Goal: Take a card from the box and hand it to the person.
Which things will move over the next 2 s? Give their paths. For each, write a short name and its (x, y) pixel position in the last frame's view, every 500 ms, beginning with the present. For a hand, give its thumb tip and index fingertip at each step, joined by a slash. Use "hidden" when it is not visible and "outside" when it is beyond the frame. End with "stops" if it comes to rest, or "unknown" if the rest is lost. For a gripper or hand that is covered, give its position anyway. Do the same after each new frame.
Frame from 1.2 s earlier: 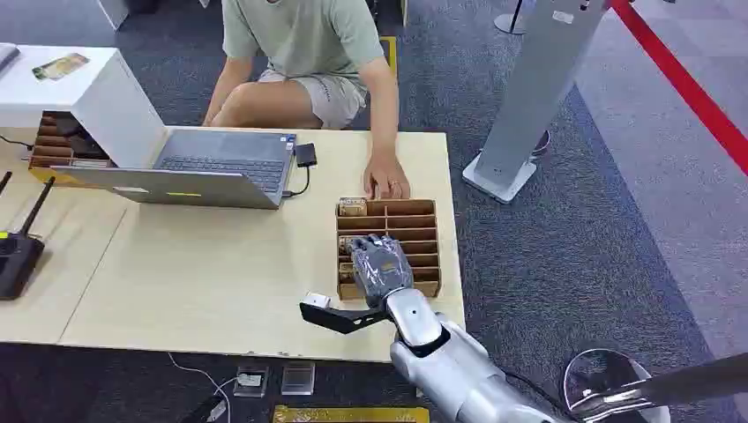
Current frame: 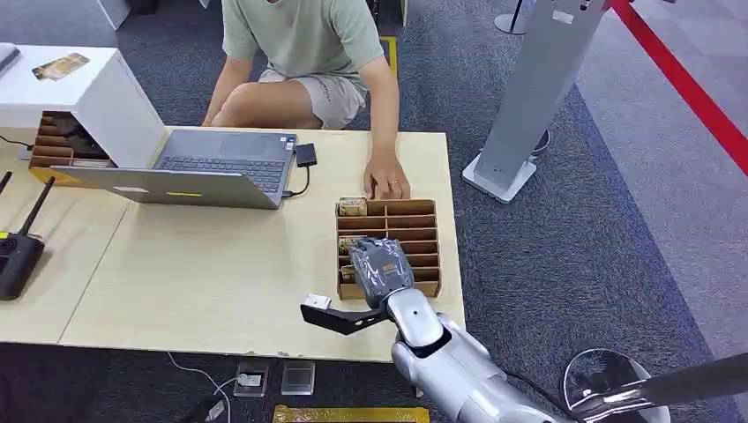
gold patterned card: (354, 275) (353, 266) (352, 256) (366, 168) (385, 105)
robot hand: (360, 266)/(353, 250) (364, 259)/(359, 246) (368, 250)/(365, 237) (386, 165)/(385, 152) (407, 101)/(407, 89)
human hand: (368, 193)/(375, 201) (367, 189)/(376, 198) (366, 185)/(376, 194) (346, 143)/(362, 157) (334, 75)/(356, 110)

